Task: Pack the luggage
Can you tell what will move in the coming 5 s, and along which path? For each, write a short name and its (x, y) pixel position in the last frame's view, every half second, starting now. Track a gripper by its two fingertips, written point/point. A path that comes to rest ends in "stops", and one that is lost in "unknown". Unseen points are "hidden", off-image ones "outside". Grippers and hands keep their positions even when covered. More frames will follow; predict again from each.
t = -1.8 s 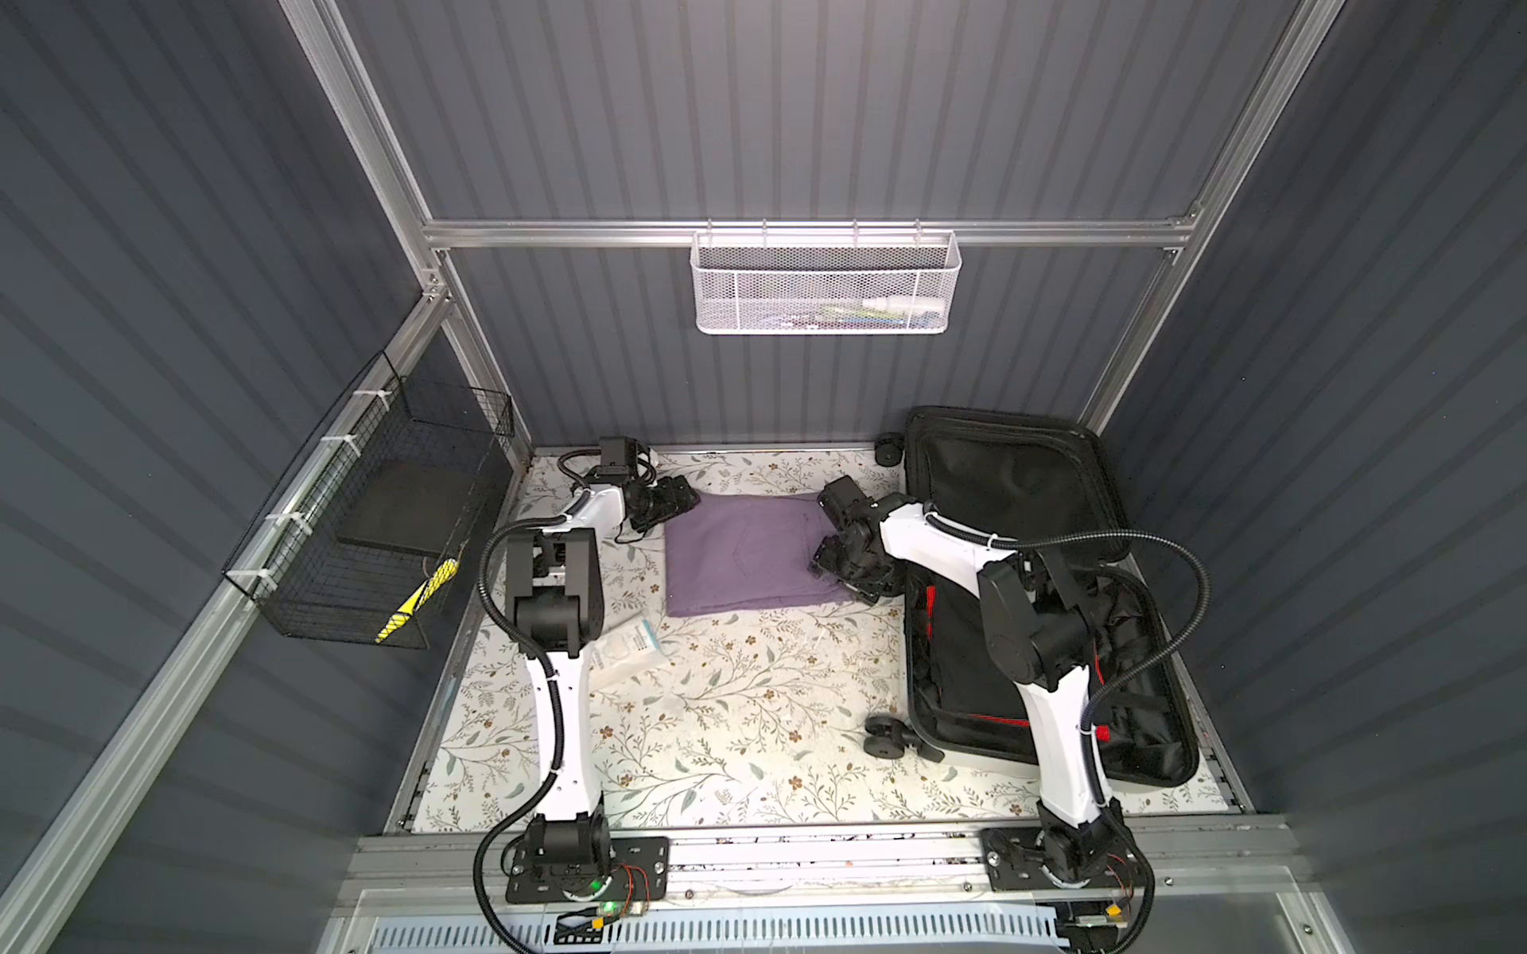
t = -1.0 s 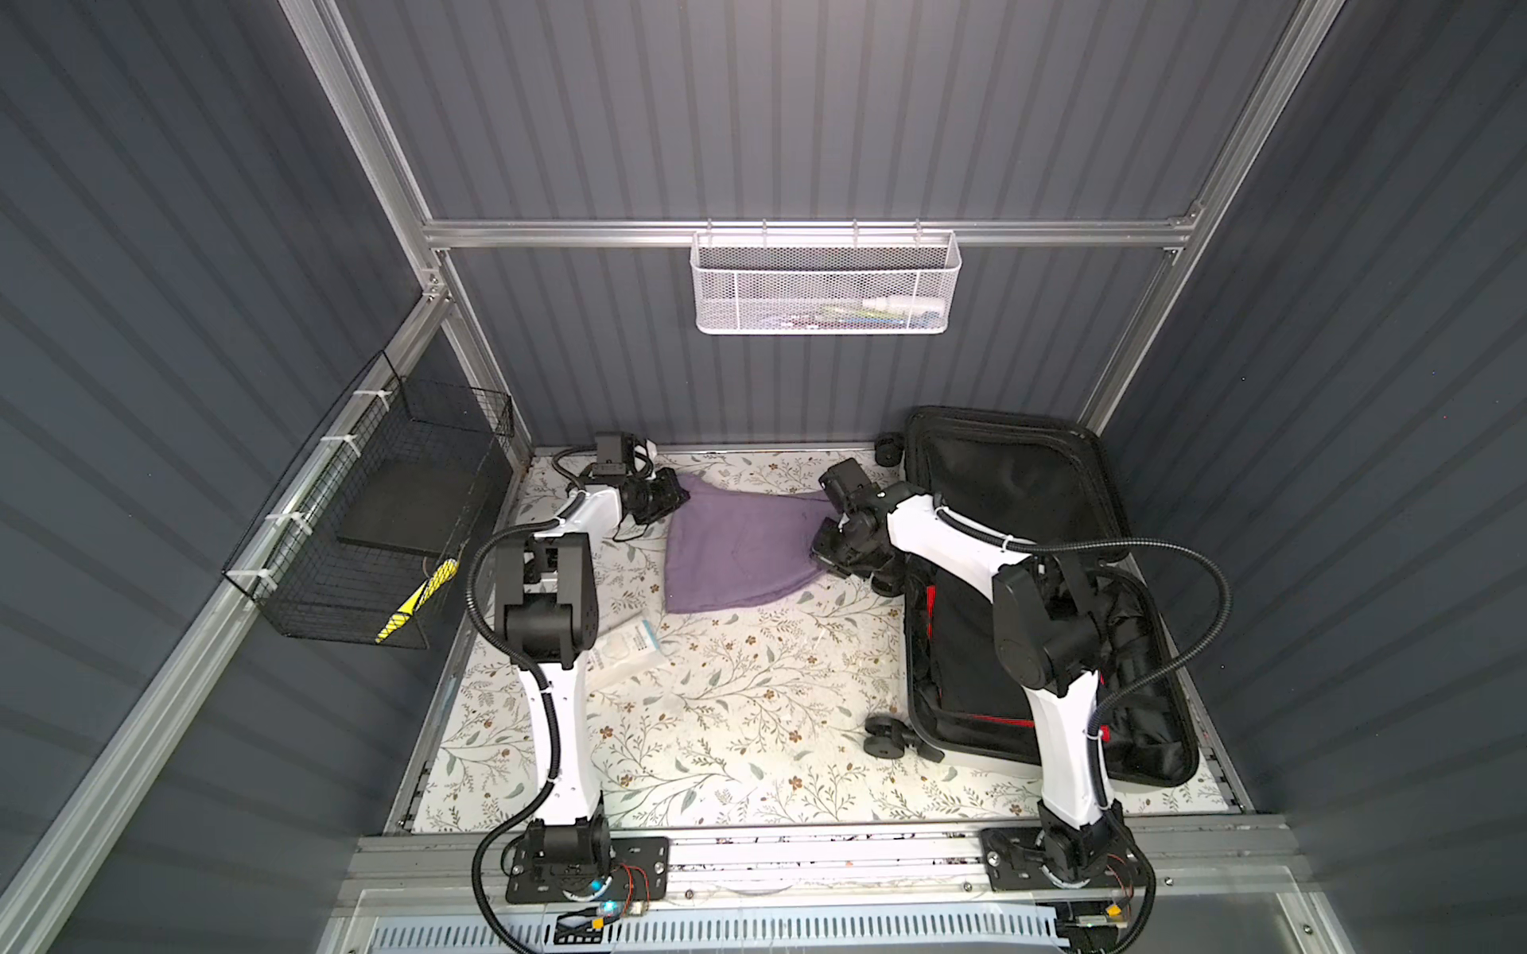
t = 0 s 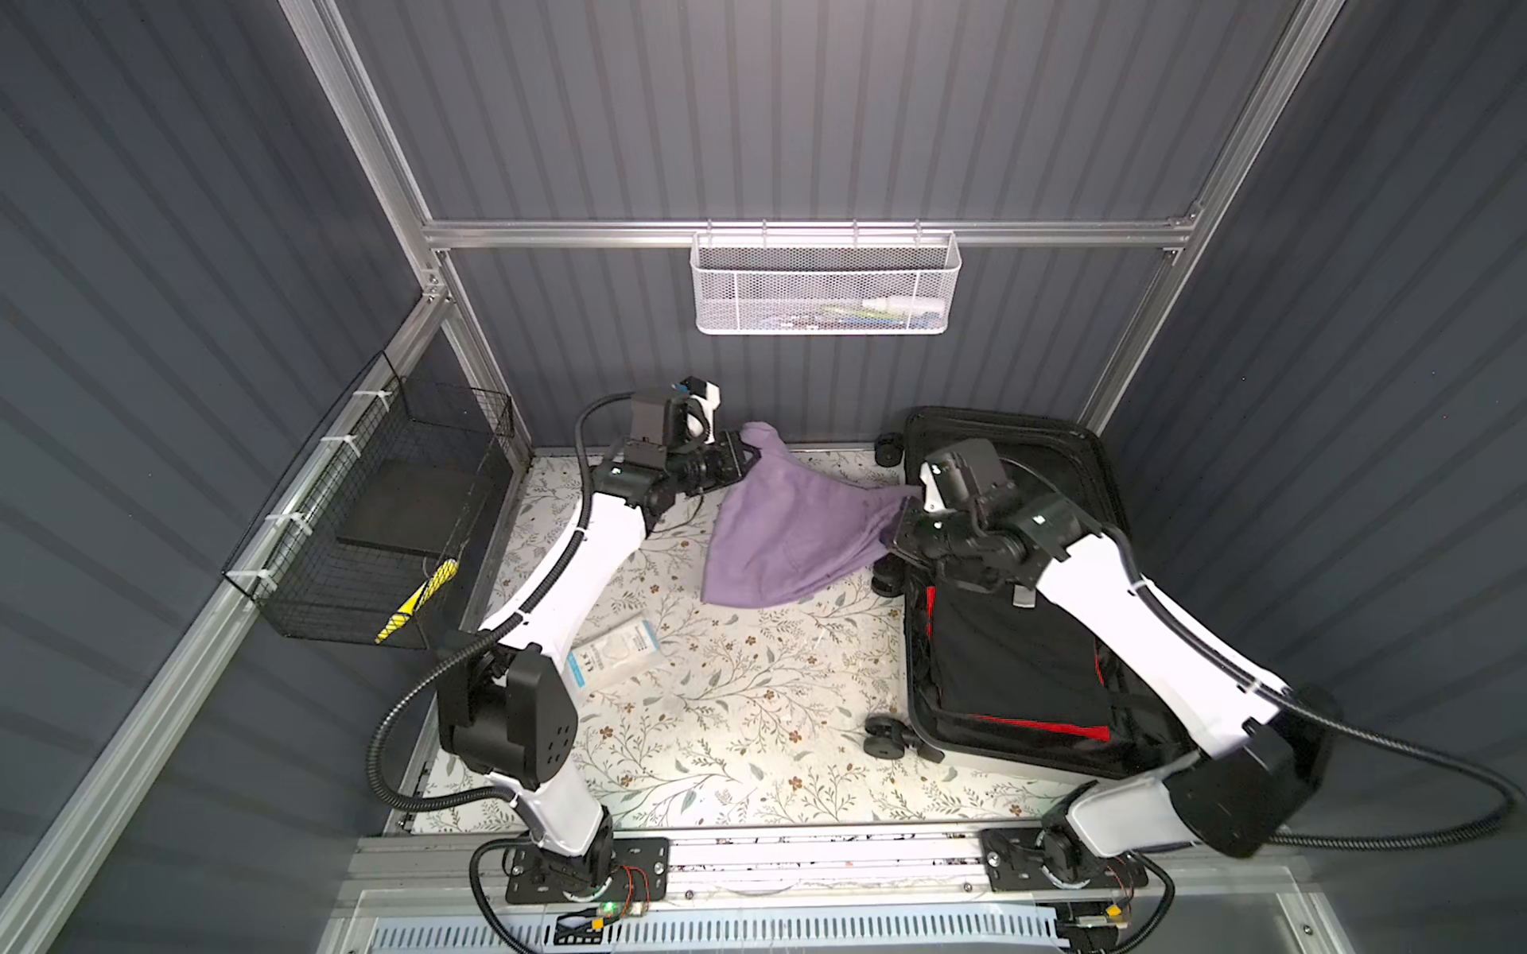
purple folded towel: (794, 522) (934, 567) (1009, 597) (1023, 616) (1026, 628) (1028, 635) stops
robot's left gripper: (752, 453)/(753, 452) (885, 482)/(888, 482) (952, 527)/(955, 526) (955, 533)/(958, 533) (952, 566)/(954, 566) (954, 571)/(957, 571) (925, 568)/(982, 569) (956, 514)/(1016, 522) (937, 570)/(993, 577) (900, 533)/(961, 551) (868, 559)/(922, 585)
robot's right gripper: (883, 536)/(888, 539) (1044, 579)/(1049, 584) (1114, 624)/(1118, 630) (1126, 624)/(1131, 630) (1127, 649)/(1132, 656) (1134, 660)/(1138, 667) (1147, 605)/(1173, 652) (1108, 589)/(1126, 637) (1081, 627)/(1097, 676) stops

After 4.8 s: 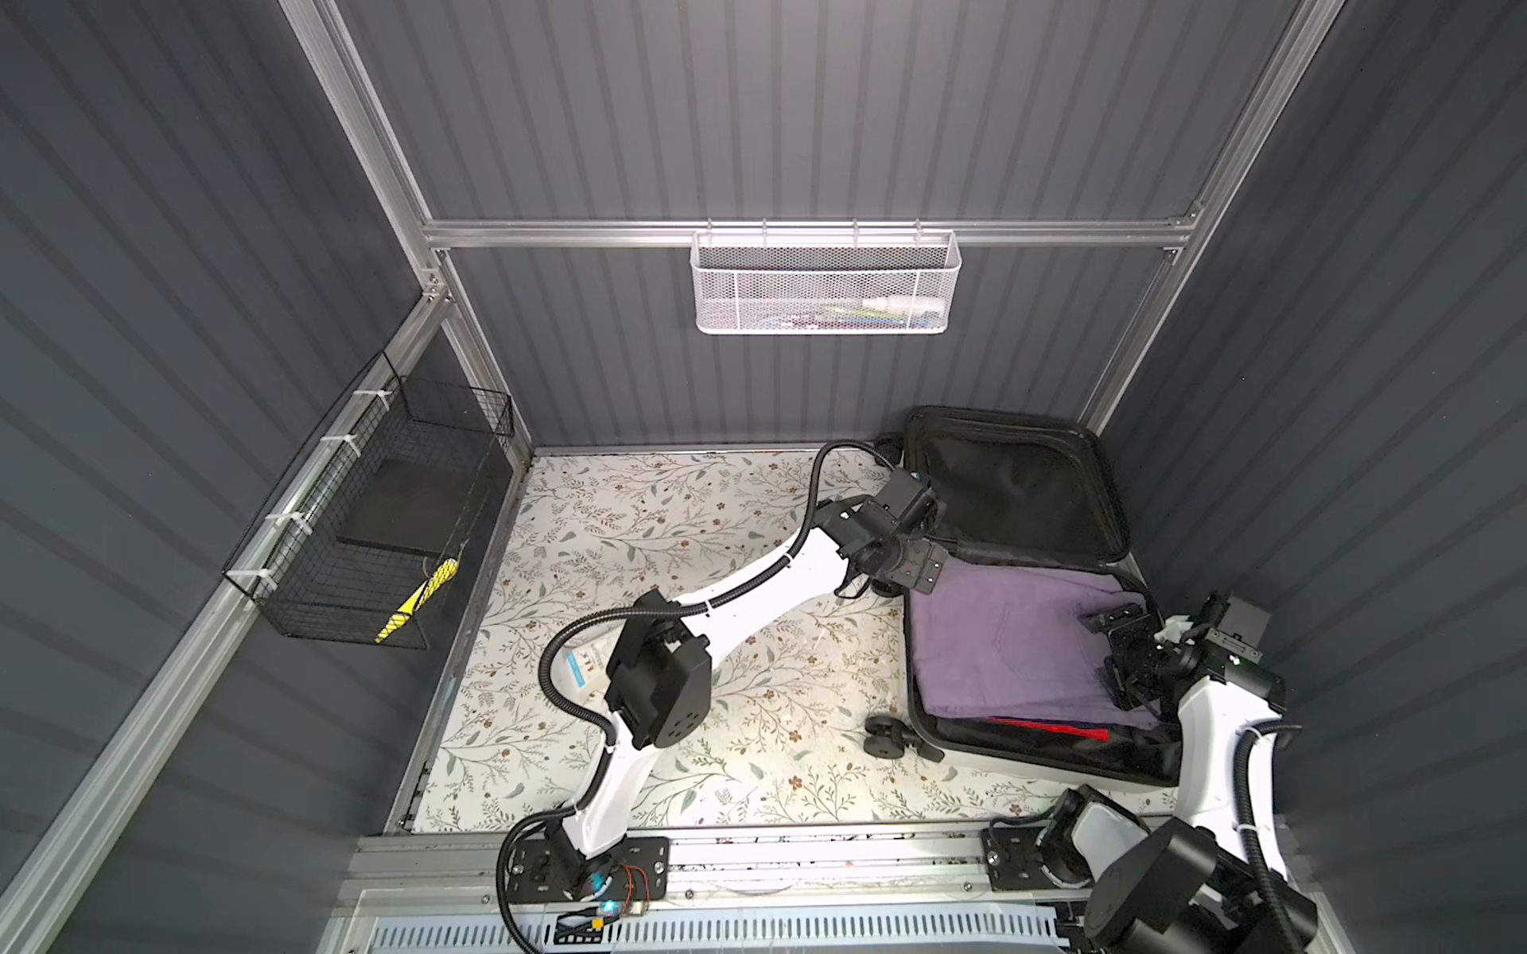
purple folded towel: (1031, 642) (1031, 639) (964, 636) (887, 623) (837, 616) stops
open black suitcase: (1035, 596) (1035, 596) (967, 593) (891, 577) (837, 568) stops
red garment: (1021, 677) (1021, 677) (958, 672) (886, 655) (840, 644) stops
robot's left gripper: (875, 543)/(932, 568) (862, 563)/(911, 588) (796, 575)/(841, 584) (724, 588)/(768, 586) (686, 590)/(743, 584) (695, 531)/(755, 524) (704, 528)/(762, 522) (710, 528)/(768, 523) stops
robot's right gripper: (1081, 617)/(1097, 669) (1076, 613)/(1092, 665) (997, 612)/(1025, 655) (922, 590)/(957, 625) (928, 559)/(968, 590) (917, 592)/(962, 617) (904, 629)/(951, 659) (901, 633)/(946, 664) (924, 648)/(926, 649) (935, 641)/(937, 642) (942, 648)/(944, 649)

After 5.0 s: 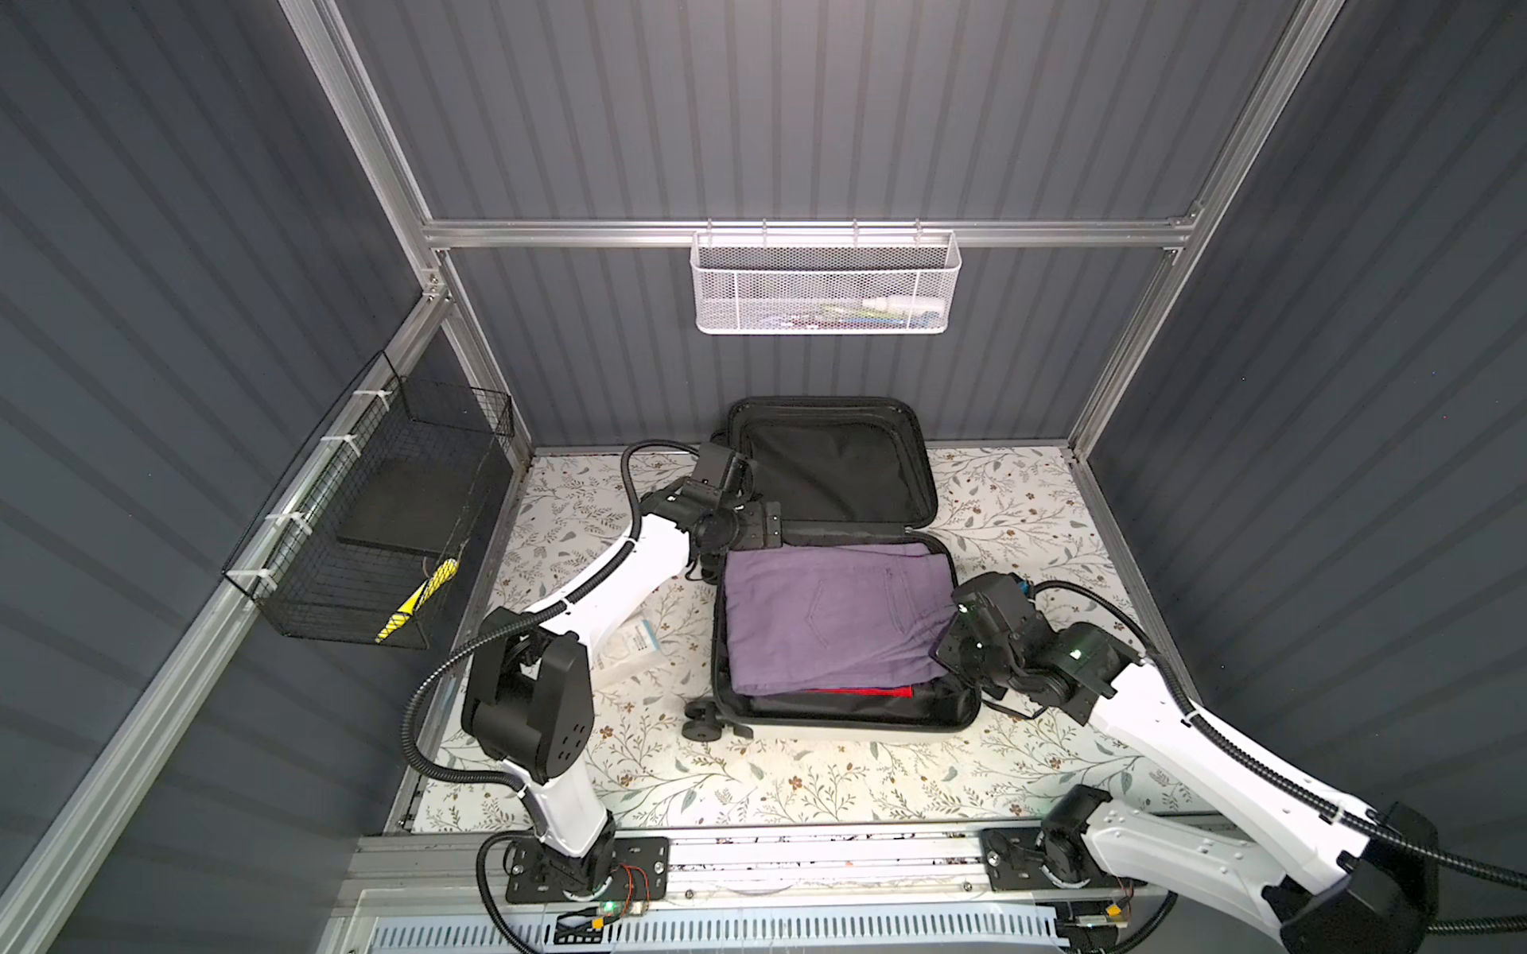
purple folded towel: (837, 618) (837, 618) (840, 618) (840, 618) (840, 618) (840, 618) (851, 617) (862, 616) (872, 615) stops
open black suitcase: (837, 568) (837, 568) (837, 568) (837, 568) (837, 568) (837, 568) (847, 566) (857, 564) (869, 563) stops
red garment: (840, 644) (840, 644) (840, 644) (840, 644) (840, 644) (840, 644) (851, 642) (862, 640) (873, 639) stops
robot's left gripper: (721, 532)/(776, 527) (725, 527)/(781, 521) (743, 528)/(796, 521) (742, 536)/(794, 528) (740, 544)/(792, 535) (698, 534)/(755, 523) (700, 574)/(753, 563) (732, 579)/(781, 568) (745, 566)/(796, 557) (608, 619)/(662, 591) (573, 670)/(623, 631)
robot's right gripper: (942, 648)/(944, 649) (942, 664)/(947, 667) (941, 618)/(967, 639) (910, 616)/(936, 636) (902, 629)/(936, 654) (887, 574)/(930, 598) (902, 581)/(948, 605) (908, 582)/(952, 608) (931, 575)/(975, 603) (868, 553)/(913, 570) (782, 611)/(833, 611)

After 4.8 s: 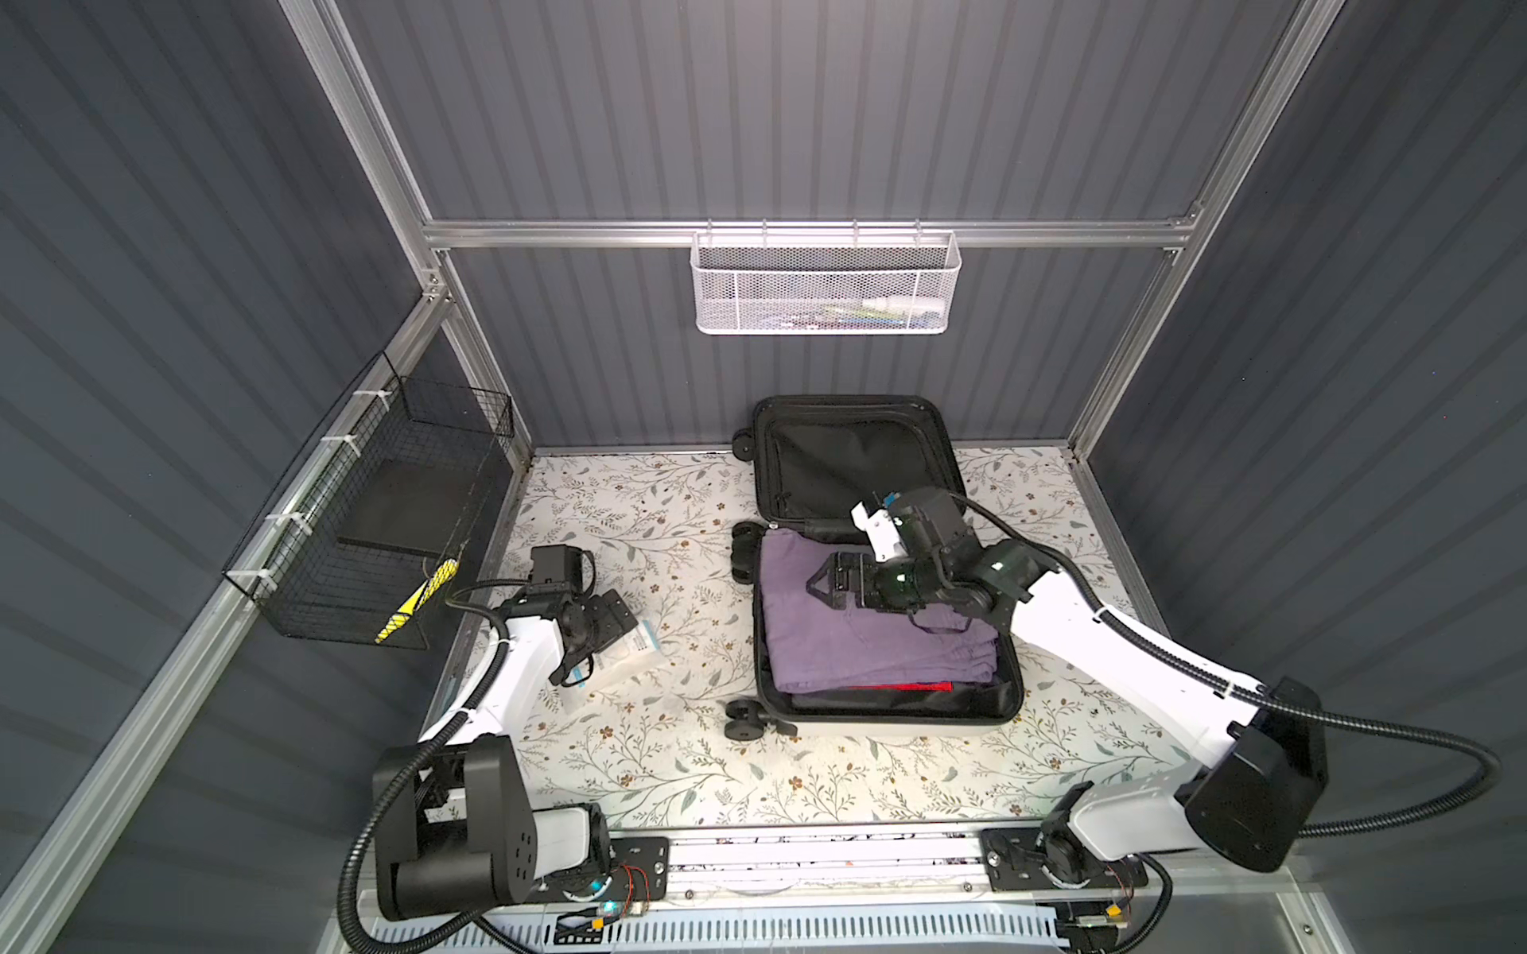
white plastic pouch: (616, 653) (627, 644) (673, 613) stops
robot's left gripper: (573, 660)/(624, 622) (587, 665)/(635, 626) (643, 633)/(690, 603) (606, 641)/(654, 605) (611, 651)/(648, 617) (620, 647)/(652, 617) (631, 635)/(648, 617) (640, 622)/(641, 621) (614, 646)/(653, 610) (614, 630)/(654, 599) (637, 615)/(658, 599)
robot's right gripper: (808, 586)/(857, 592) (757, 622)/(808, 618) (742, 621)/(792, 619) (716, 600)/(763, 599) (698, 580)/(718, 582) (688, 584)/(707, 587) stops

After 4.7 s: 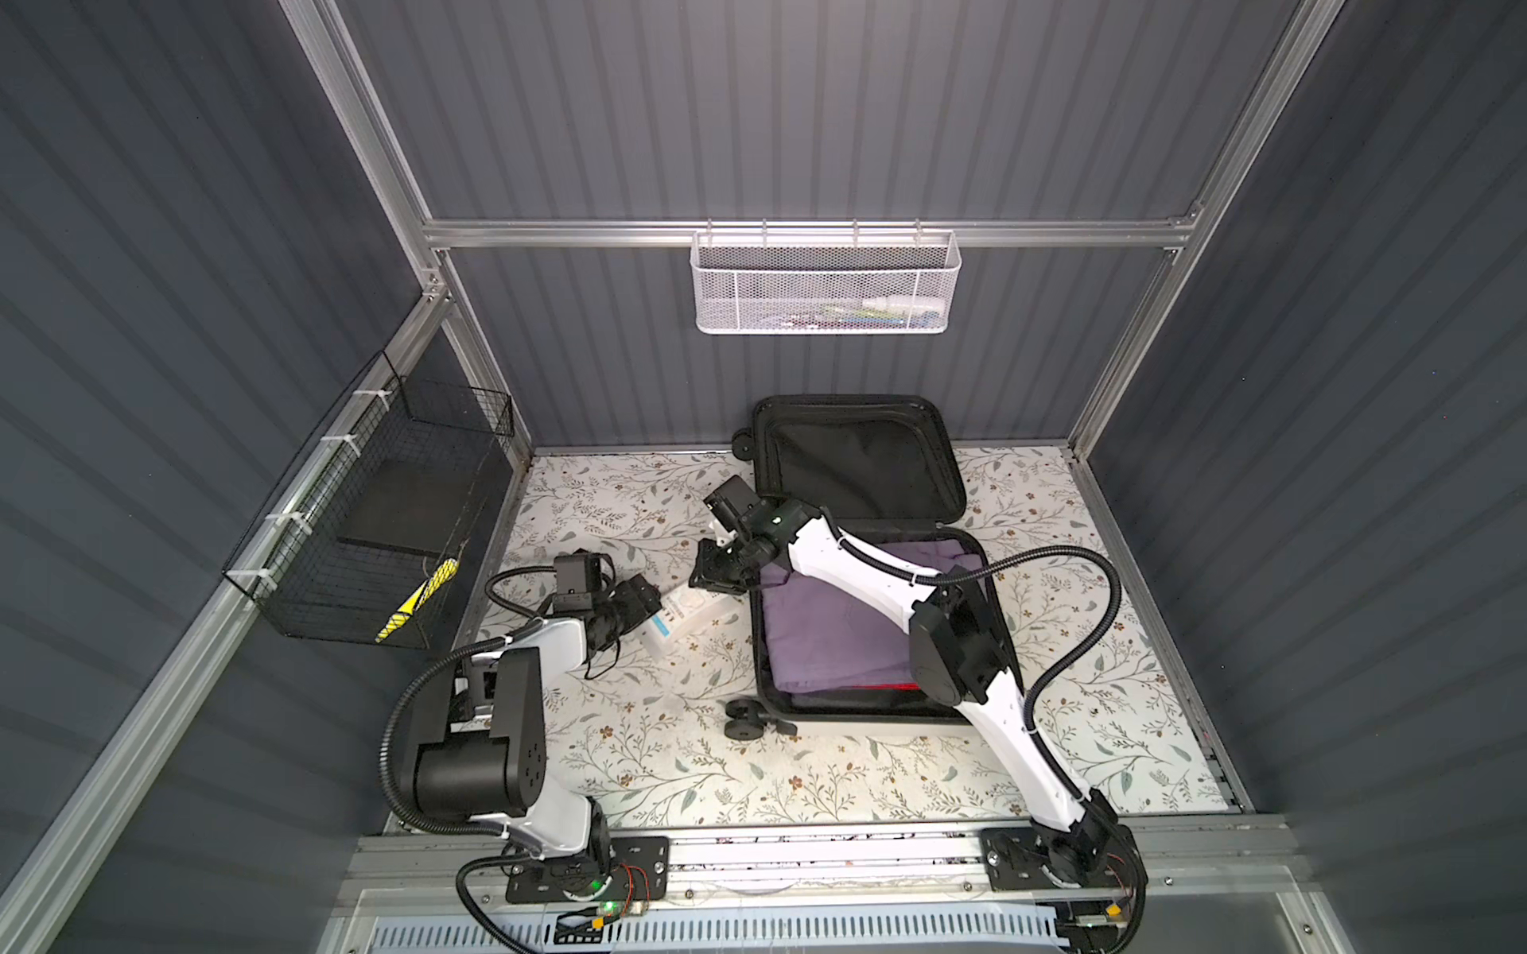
white plastic pouch: (682, 611) (682, 608) (682, 606) (678, 574) (695, 543) (745, 524) (794, 506) (815, 490) (835, 505) (863, 555) (868, 586)
robot's left gripper: (623, 620)/(657, 594) (646, 612)/(653, 607) (646, 595)/(647, 595) (640, 540)/(641, 540) (651, 503)/(652, 502) (725, 477)/(725, 476) (774, 466)/(774, 465) (788, 450)/(788, 449) (796, 465)/(797, 465) (834, 534)/(835, 533) (833, 577)/(833, 576)
robot's right gripper: (688, 585)/(705, 588) (688, 585)/(705, 589) (688, 579)/(712, 585) (703, 523)/(747, 535) (746, 514)/(786, 530) (782, 503)/(812, 520) (811, 501)/(833, 520) (828, 499)/(844, 519) (840, 510)/(846, 521) (871, 588)/(880, 597) (905, 604)/(931, 625)

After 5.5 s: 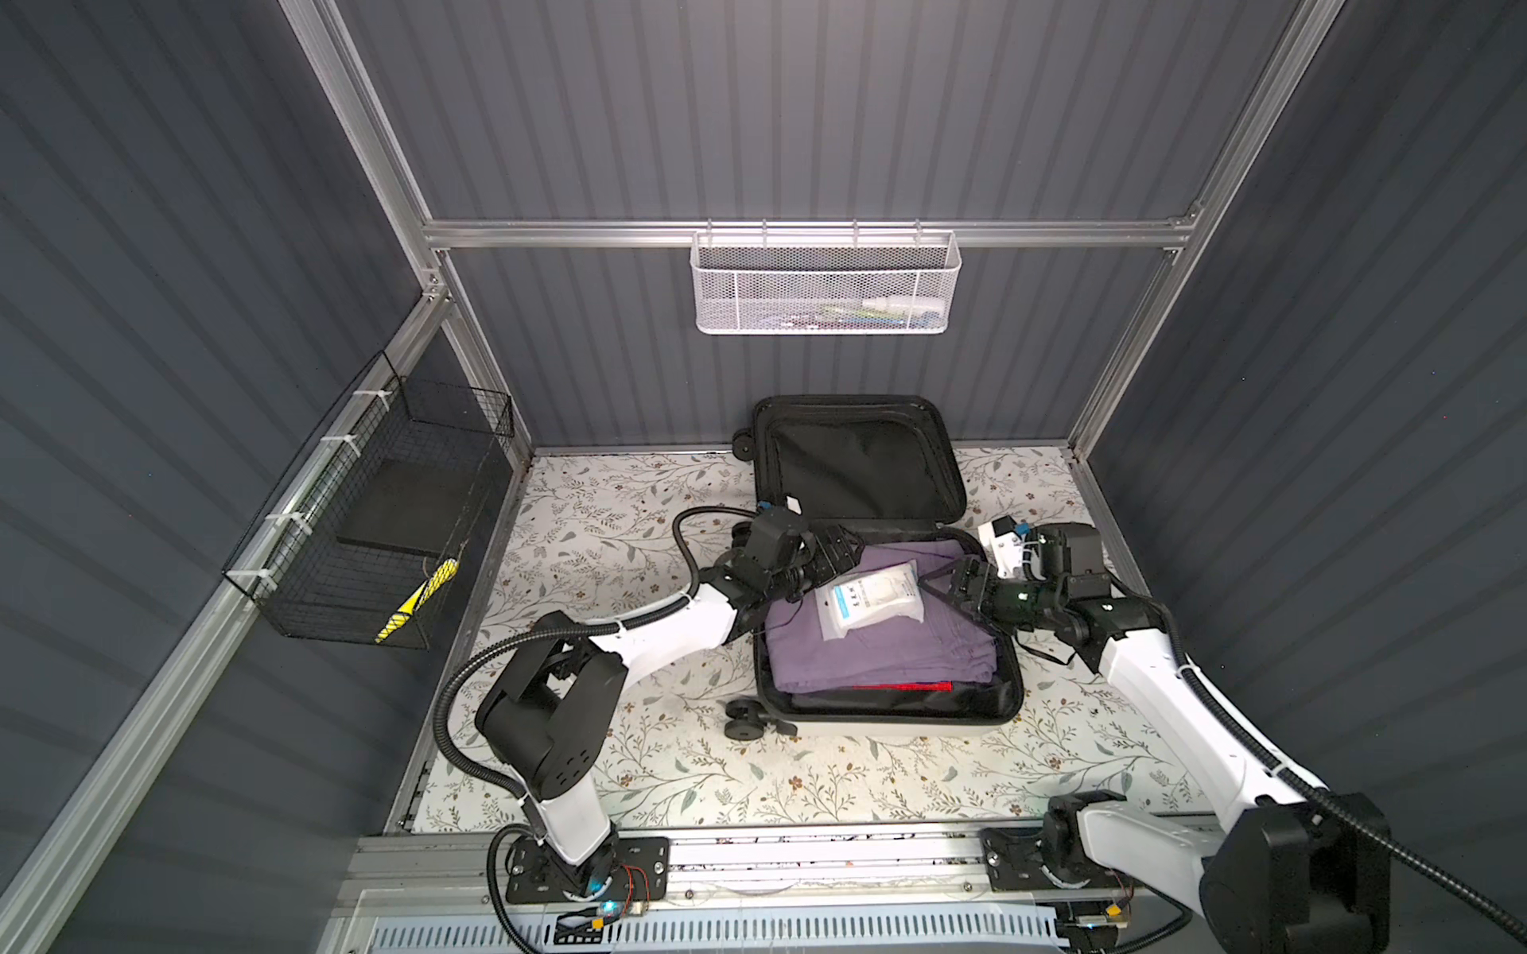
purple folded towel: (878, 618) (878, 618) (878, 617) (878, 616) (878, 615) (878, 615) (878, 615) (890, 618) (902, 617) (898, 592) (880, 537)
open black suitcase: (873, 563) (873, 563) (873, 563) (873, 563) (873, 563) (873, 563) (873, 563) (874, 565) (873, 566) (854, 552) (816, 527)
white plastic pouch: (868, 601) (868, 602) (868, 605) (868, 607) (868, 608) (868, 608) (868, 602) (883, 601) (898, 599) (900, 581) (892, 537)
robot's left gripper: (820, 567)/(861, 541) (841, 544)/(884, 523) (836, 576)/(876, 556) (764, 479)/(812, 464) (729, 481)/(780, 480) (707, 483)/(757, 482) (708, 485)/(758, 483) (705, 497)/(755, 492) (690, 528)/(742, 520) (678, 555)/(730, 540) (664, 594)/(715, 571)
robot's right gripper: (919, 582)/(946, 603) (881, 568)/(905, 589) (877, 580)/(907, 607) (877, 556)/(921, 572) (836, 589)/(896, 582) (743, 615)/(801, 585) (743, 655)/(795, 616) (774, 669)/(829, 635) (812, 689)/(869, 658) (850, 685)/(907, 659) (904, 648)/(962, 628)

